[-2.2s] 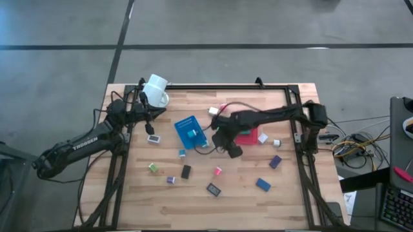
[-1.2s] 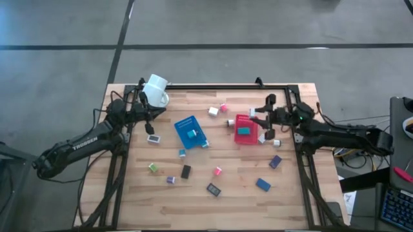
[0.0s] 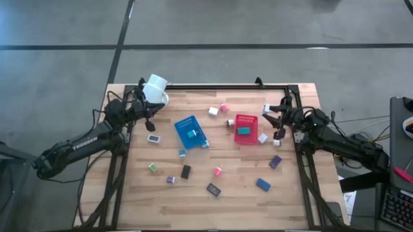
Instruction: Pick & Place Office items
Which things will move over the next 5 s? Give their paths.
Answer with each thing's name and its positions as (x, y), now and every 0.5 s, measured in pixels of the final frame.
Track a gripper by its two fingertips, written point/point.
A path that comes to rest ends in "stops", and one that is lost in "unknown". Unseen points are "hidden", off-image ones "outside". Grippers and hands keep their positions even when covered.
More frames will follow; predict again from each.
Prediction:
light gray eraser: (266, 109) (254, 105) (250, 110) (247, 117) (245, 124) stops
robot's right gripper: (263, 113)/(264, 107) (252, 110)/(254, 105) (250, 114)/(252, 109) (250, 120)/(251, 115) (246, 128)/(247, 123) (246, 130)/(246, 125) (247, 128)/(247, 119) (246, 114)/(247, 105) (260, 114)/(260, 113) (260, 119)/(260, 119) (261, 117)/(261, 117)

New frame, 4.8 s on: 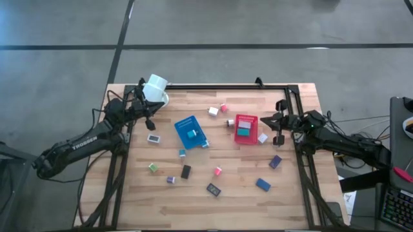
white pencil sharpener: (213, 111) (213, 111) (213, 111) (213, 111) (213, 111) (213, 111) (214, 111) (214, 110) (212, 107) (202, 107) (183, 105)
robot's left gripper: (165, 103)/(165, 103) (164, 101)/(165, 101) (177, 87)/(177, 87) (208, 92)/(208, 94) (215, 99)/(213, 109) (215, 105)/(211, 115) (216, 106)/(212, 116) (215, 105)/(213, 111) (209, 105)/(207, 111) (205, 103)/(203, 110) (180, 103)/(181, 111)

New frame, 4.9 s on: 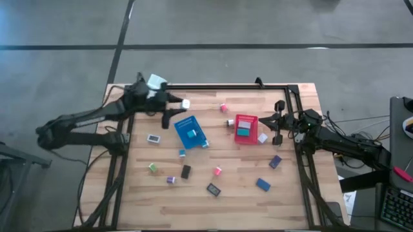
white pencil sharpener: (185, 104) (176, 108) (167, 112) (163, 115) (168, 115) (183, 118) (191, 123) (190, 125) (188, 127) stops
robot's left gripper: (185, 102)/(186, 109) (171, 105)/(172, 113) (168, 110)/(169, 117) (163, 115)/(163, 122) (165, 110)/(166, 116) (186, 119)/(187, 125) (192, 122)/(193, 128) (191, 121)/(193, 128) (189, 112)/(188, 124) (169, 113)/(170, 113) (162, 105)/(162, 105)

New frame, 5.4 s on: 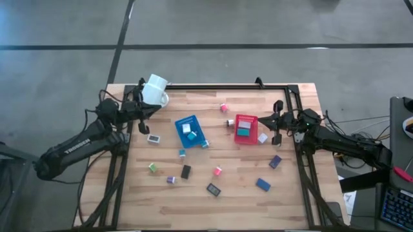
blue eraser: (263, 185) (263, 185) (263, 185) hidden hidden hidden hidden hidden hidden hidden (239, 154)
robot's right gripper: (257, 119)/(257, 119) (262, 129)/(262, 129) (259, 144)/(259, 144) (260, 161)/(260, 161) (260, 182)/(261, 180) (262, 188)/(266, 180) (262, 187)/(267, 178) (265, 187)/(269, 178) (269, 186)/(272, 178) (265, 182)/(266, 181) (238, 152)/(238, 151)

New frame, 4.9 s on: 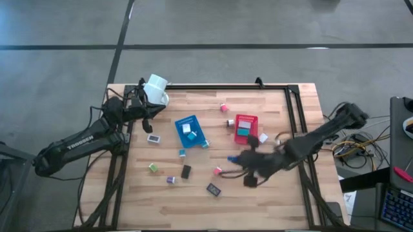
blue eraser: (234, 159) (260, 138) (272, 130) (268, 122) (261, 114) hidden hidden hidden hidden (248, 125) (248, 125)
robot's right gripper: (234, 161)/(234, 159) (259, 136)/(259, 135) (271, 130)/(271, 129) (272, 126)/(272, 124) (263, 114)/(264, 113) (246, 116)/(246, 115) (248, 127)/(248, 126) (246, 129)/(247, 125) (243, 121)/(243, 117) (263, 122)/(263, 122) (266, 128)/(266, 128)

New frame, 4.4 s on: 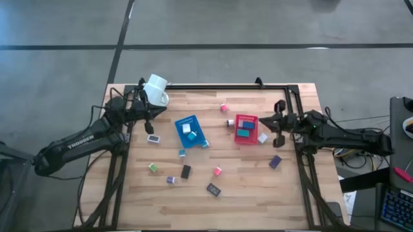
robot's left gripper: (167, 108)/(167, 108) (168, 108)/(168, 109) (169, 110)/(169, 110) (170, 107)/(170, 107) (196, 101)/(196, 101) (218, 94)/(219, 101) (222, 99)/(225, 108) (222, 101)/(224, 110) (223, 103)/(225, 111) (223, 104)/(224, 110) (220, 105)/(220, 111)
robot's right gripper: (260, 120)/(260, 120) (266, 126)/(266, 126) (262, 134)/(262, 134) (266, 130)/(266, 130) (265, 130)/(265, 130) stops

